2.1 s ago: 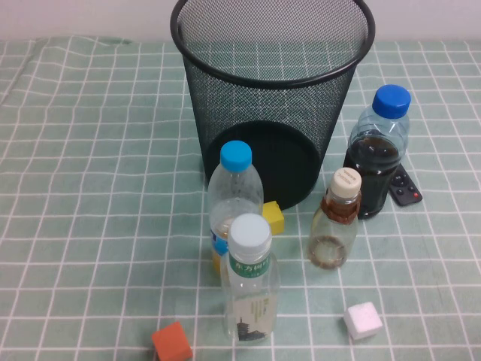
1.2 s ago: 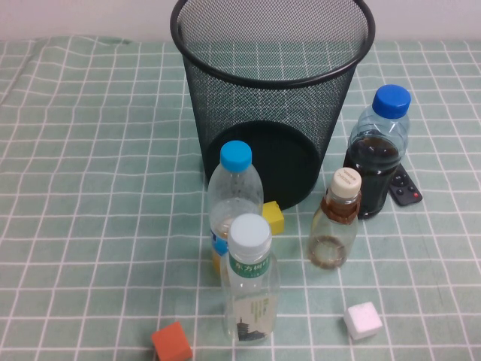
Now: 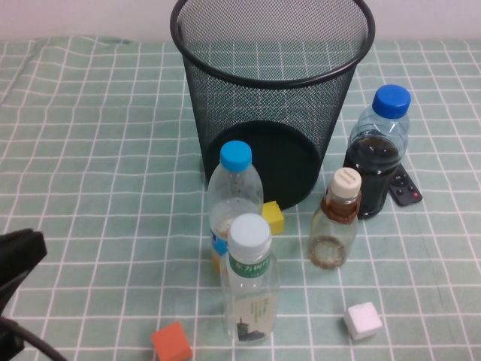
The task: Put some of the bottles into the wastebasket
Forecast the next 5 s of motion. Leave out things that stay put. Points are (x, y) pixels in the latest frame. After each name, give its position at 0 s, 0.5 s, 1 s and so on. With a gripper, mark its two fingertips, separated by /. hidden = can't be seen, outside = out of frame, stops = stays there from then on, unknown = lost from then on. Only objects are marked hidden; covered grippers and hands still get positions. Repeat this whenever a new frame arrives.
clear bottle with white cap and green label: (250, 281) (250, 281) (250, 281) (250, 281) (250, 281) (251, 281) (241, 281) (193, 271) (171, 261) (166, 262) (160, 259)
left gripper: (34, 235)/(44, 243) (77, 222)/(86, 229) (102, 218)/(114, 235) (196, 214)/(220, 268) (231, 201)/(251, 256) (258, 201)/(274, 251) (261, 208)/(276, 246) (219, 176)/(242, 211) (192, 161)/(219, 200) (189, 163)/(216, 204) (184, 161)/(211, 200)
right gripper: outside outside outside outside outside outside outside outside (366, 183)/(351, 202) (331, 167)/(303, 178) (338, 168)/(313, 183)

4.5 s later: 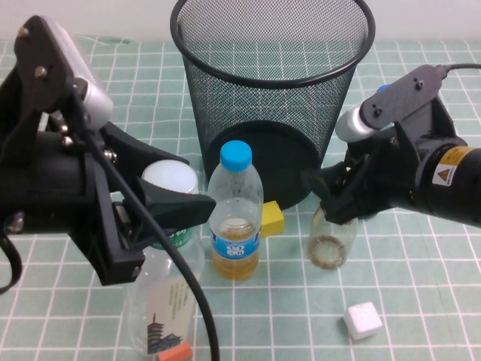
clear bottle with white cap and green label: (166, 262) (160, 259) (155, 256) (139, 247) (97, 224) (102, 232) (110, 202) hidden (271, 53) (268, 108) (265, 139)
small bottle with cream cap and brown label: (335, 221) (338, 223) (341, 225) (343, 227) hidden (257, 64) (263, 129) (266, 148) (269, 155) (272, 157) (275, 153)
left gripper: (189, 163)/(216, 204) (184, 161)/(211, 200) (180, 158)/(207, 196) (167, 150)/(193, 186) (131, 131)/(155, 162) (142, 141)/(166, 169) (148, 117)/(171, 139) outside outside (293, 8)/(316, 25) outside
right gripper: (331, 167)/(303, 178) (338, 168)/(313, 183) (346, 169)/(323, 188) (352, 170)/(331, 193) outside (244, 2)/(225, 11) outside outside outside outside outside

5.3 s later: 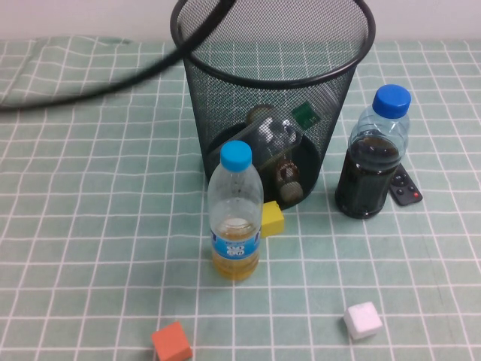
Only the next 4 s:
left gripper: outside outside (48, 326)/(58, 333) (58, 341)/(67, 349) (65, 352)/(74, 359) (65, 352)/(74, 359) (62, 348)/(71, 355) outside outside

